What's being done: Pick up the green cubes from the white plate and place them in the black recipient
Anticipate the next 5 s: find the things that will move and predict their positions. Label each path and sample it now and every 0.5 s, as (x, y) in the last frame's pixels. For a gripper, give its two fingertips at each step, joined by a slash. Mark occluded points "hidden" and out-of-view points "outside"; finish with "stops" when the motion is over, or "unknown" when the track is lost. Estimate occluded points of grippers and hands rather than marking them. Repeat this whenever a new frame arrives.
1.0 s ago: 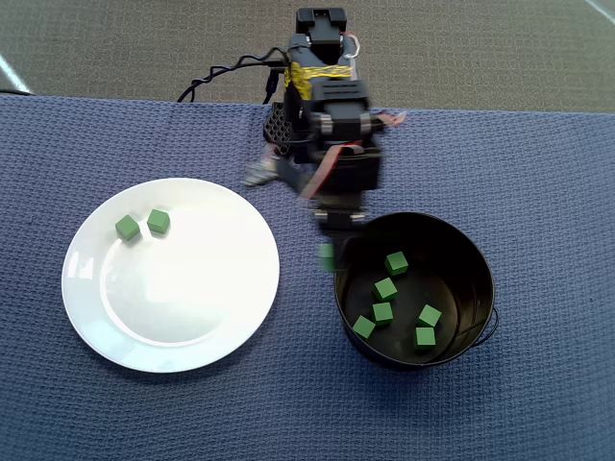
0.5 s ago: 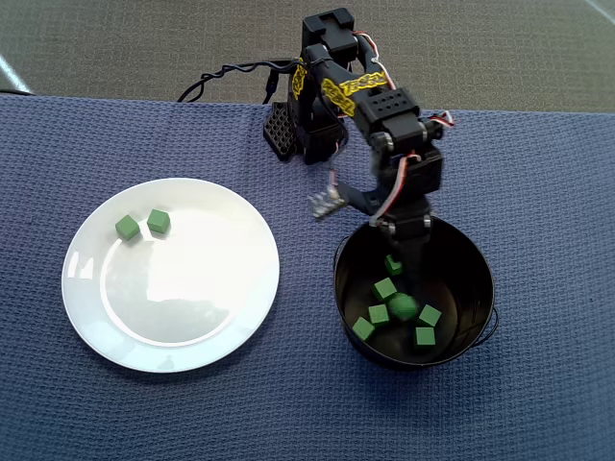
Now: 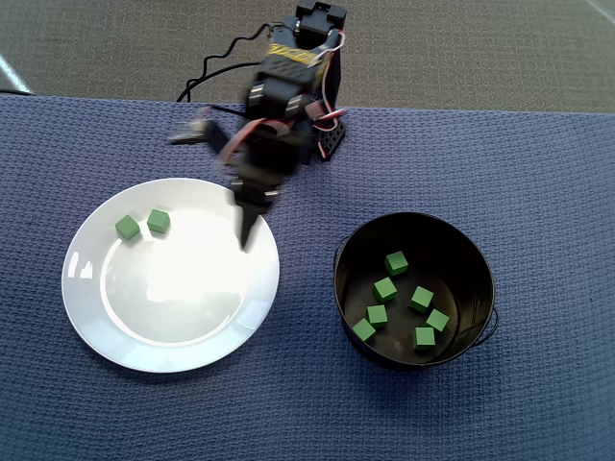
green cube: (159, 221) (159, 221) (159, 221) (213, 225) (282, 231) (341, 248) (364, 301) (376, 304) stops
gripper: (254, 230)/(249, 243) (192, 214)/(186, 229) (160, 212)/(154, 227) (152, 215)/(150, 218) (186, 210)/(184, 213) (352, 243)/(352, 246) (356, 251)/(364, 279) (169, 209)/(147, 220) (128, 213)/(104, 220) (137, 223)/(120, 236) (132, 226)/(130, 228)

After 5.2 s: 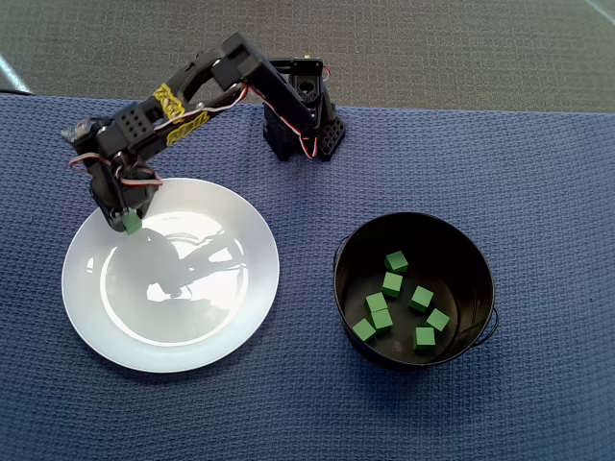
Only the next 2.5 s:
green cube: (376, 304) (376, 304) (376, 304) (371, 303) (367, 301) (362, 299)
green cube: (131, 222) (216, 222) (371, 247) (376, 265) (382, 283) (387, 302)
gripper: (135, 222)/(132, 224) (221, 223)/(219, 225) (373, 244)/(374, 247) (375, 258)/(383, 280) (329, 185)/(329, 186) (298, 186)/(298, 187)

